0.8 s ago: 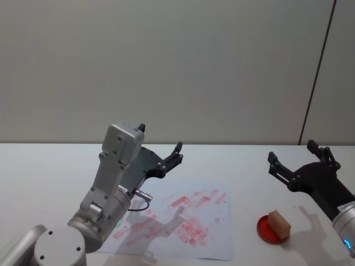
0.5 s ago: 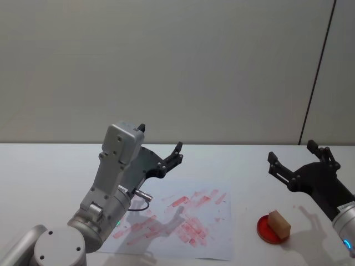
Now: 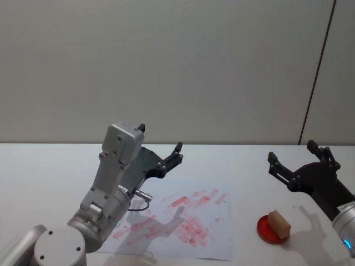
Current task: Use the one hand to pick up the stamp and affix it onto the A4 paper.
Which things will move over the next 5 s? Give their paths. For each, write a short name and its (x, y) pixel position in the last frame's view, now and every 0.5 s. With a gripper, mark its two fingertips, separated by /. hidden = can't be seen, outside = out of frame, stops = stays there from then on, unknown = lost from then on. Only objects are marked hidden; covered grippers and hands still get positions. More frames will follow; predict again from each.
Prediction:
robot's right gripper: (272, 156)/(309, 144) (273, 157)/(309, 145) (283, 174)/(319, 162) (289, 194)/(324, 181) (283, 200)/(317, 186) (278, 212)/(311, 197) (273, 225)/(305, 209) (265, 230)/(295, 213) (259, 231)/(288, 215) (263, 227)/(279, 218) (267, 225)/(274, 222)

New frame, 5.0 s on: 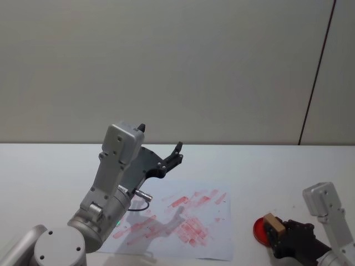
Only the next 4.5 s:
wooden stamp: (274, 227) (264, 211) (224, 186) (203, 199) (198, 204) (197, 207) (218, 194) (255, 195) (272, 210) (276, 223)
robot's right gripper: (267, 225)/(274, 222) (257, 209)/(264, 205) (218, 186)/(224, 182) (194, 197)/(201, 193) (189, 216)/(195, 211) (188, 217)/(194, 213) (210, 187)/(216, 184) (253, 193)/(260, 190) (275, 208)/(282, 205) (278, 214)/(285, 210)

